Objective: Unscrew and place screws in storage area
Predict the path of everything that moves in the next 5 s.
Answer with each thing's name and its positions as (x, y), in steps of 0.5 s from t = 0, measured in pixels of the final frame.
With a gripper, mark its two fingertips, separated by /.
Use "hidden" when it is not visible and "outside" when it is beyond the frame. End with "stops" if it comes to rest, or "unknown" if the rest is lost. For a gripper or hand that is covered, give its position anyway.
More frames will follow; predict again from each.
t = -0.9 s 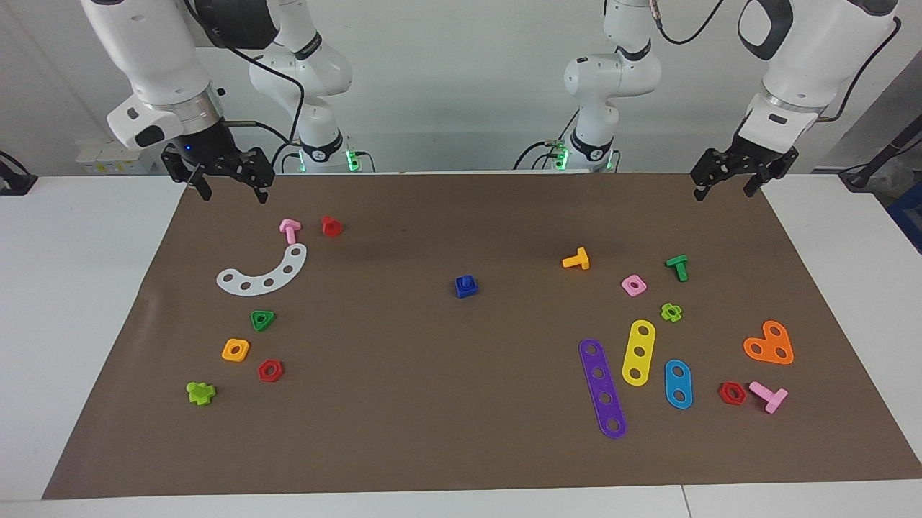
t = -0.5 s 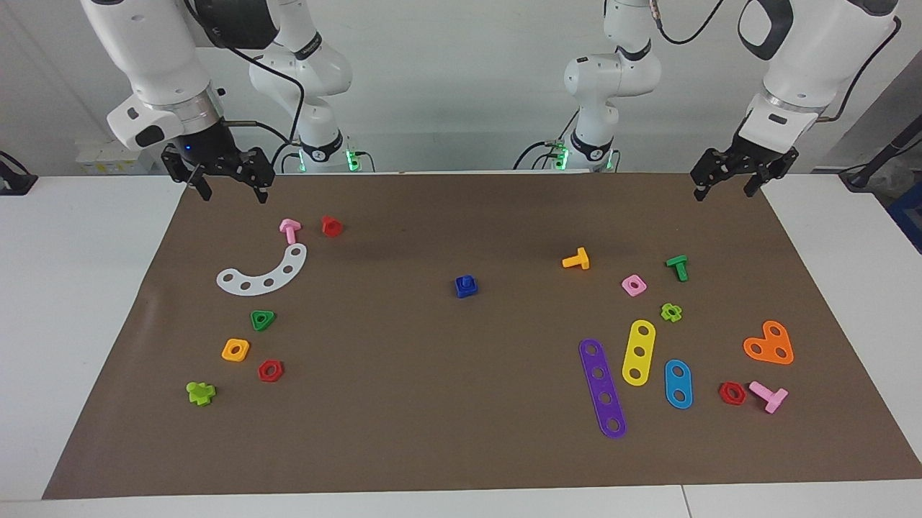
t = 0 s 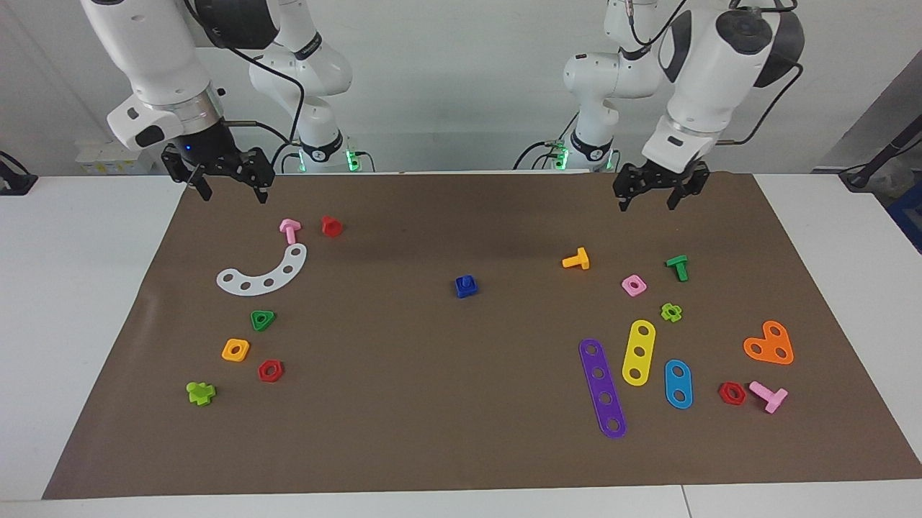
blue square nut: (465, 285) (465, 285) (465, 285) (466, 285) (467, 286) (467, 284) (471, 282) (517, 304) hidden (589, 315) (591, 314)
robot's left gripper: (624, 208)/(668, 206) (519, 247)/(559, 242) (467, 280)/(502, 274) (456, 293)/(487, 288) (453, 293)/(480, 289) (456, 291)/(474, 288) (465, 289)/(484, 286) (522, 308)/(541, 304) (562, 305)/(581, 306) (581, 315)/(615, 320) (633, 268)/(677, 272)
robot's right gripper: (210, 196)/(261, 199) (208, 196)/(260, 199) (208, 196)/(260, 199) (209, 196)/(260, 199) (209, 196)/(260, 199) (209, 196)/(261, 199) (211, 196)/(263, 199) (272, 215)/(321, 215) (367, 236)/(411, 236) (426, 267)/(463, 266) (448, 283)/(479, 282)

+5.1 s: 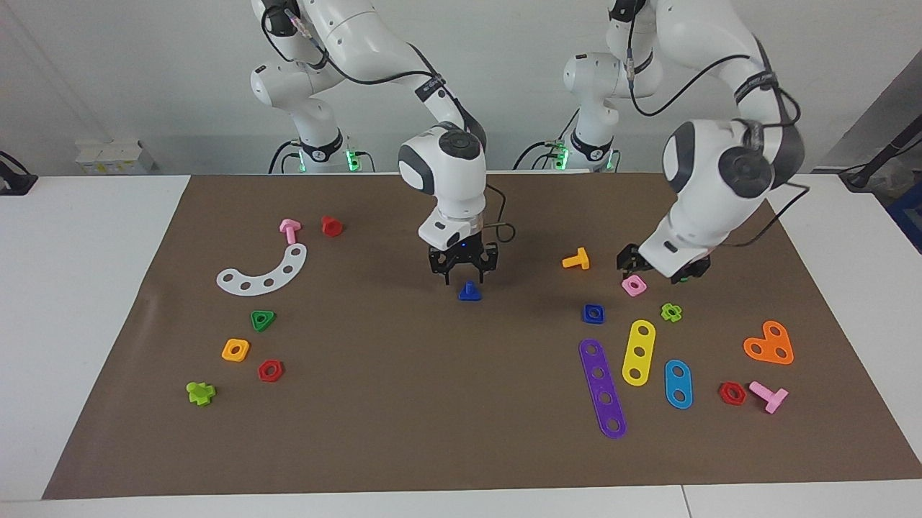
blue triangular-head screw: (470, 292) (465, 292) (419, 295) (362, 298) (327, 305) (320, 308) stops
robot's left gripper: (653, 243)/(698, 245) (698, 194)/(743, 193) (710, 204)/(757, 199) (709, 200)/(756, 196) (706, 200)/(752, 196) (704, 201)/(751, 197) (705, 201)/(751, 196) (705, 200)/(751, 196) (705, 199)/(752, 195) (710, 186)/(757, 182) (707, 183)/(754, 178)
robot's right gripper: (451, 287)/(480, 285) (463, 292)/(471, 292) (403, 293)/(411, 293) (339, 302)/(348, 300) (314, 307)/(323, 304) (295, 302)/(329, 293) (242, 257)/(292, 255) (210, 204)/(264, 206) (205, 185)/(259, 187) stops

